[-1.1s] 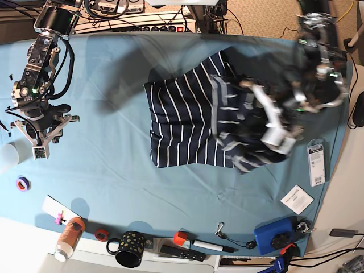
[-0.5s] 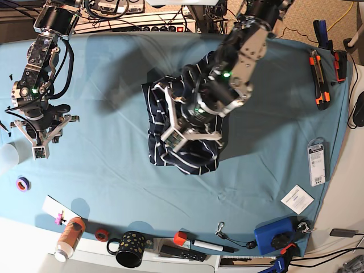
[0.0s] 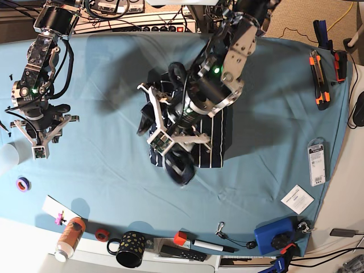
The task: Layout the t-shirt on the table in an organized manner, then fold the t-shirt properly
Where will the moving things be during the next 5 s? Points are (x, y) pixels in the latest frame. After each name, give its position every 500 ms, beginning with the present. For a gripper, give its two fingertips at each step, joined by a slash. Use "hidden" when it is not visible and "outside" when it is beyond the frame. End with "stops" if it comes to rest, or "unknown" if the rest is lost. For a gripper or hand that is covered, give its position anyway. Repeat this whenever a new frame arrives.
navy striped t-shirt: (188, 119) (184, 121) (184, 121) (185, 117) (184, 116) (183, 116) (180, 116) stops
robot's left gripper: (161, 151)/(144, 137) (211, 147)/(193, 139) (227, 141)/(209, 134) (177, 109)/(161, 98) (149, 107)/(134, 94) (197, 118)/(178, 107) (256, 117)/(236, 111) (297, 114)/(296, 114) (313, 75)/(312, 75) (306, 22)/(306, 22) outside
robot's right gripper: (59, 134)/(51, 135) (58, 134)/(51, 135) (59, 134)/(51, 135) (59, 136)/(51, 136) (91, 149)/(84, 152) (156, 146)/(150, 152) (175, 109)/(169, 114) (140, 149)/(140, 149) (112, 118)/(111, 118) (115, 47)/(115, 47) outside

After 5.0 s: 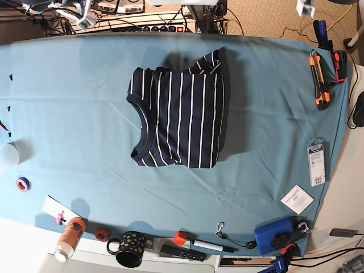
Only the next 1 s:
robot's left gripper: outside outside (271, 4)/(270, 4)

